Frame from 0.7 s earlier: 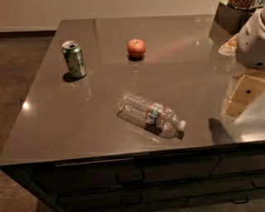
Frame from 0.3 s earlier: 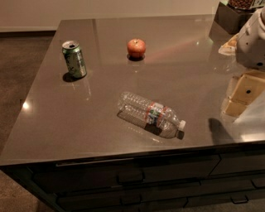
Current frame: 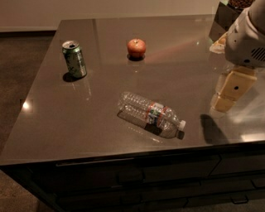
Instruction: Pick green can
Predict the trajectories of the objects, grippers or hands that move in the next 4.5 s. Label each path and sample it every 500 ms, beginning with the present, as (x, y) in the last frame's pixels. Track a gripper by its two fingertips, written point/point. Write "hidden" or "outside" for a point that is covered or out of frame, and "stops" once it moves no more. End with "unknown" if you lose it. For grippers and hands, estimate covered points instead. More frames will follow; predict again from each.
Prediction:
robot gripper: (216, 115)/(211, 49) (187, 106)/(183, 46) (161, 94)/(160, 41) (137, 82)/(139, 35) (114, 72)/(120, 30) (95, 69)/(104, 30) (77, 65)/(87, 30) (74, 63)/(82, 39) (71, 61)/(77, 48) (71, 58)/(77, 45)

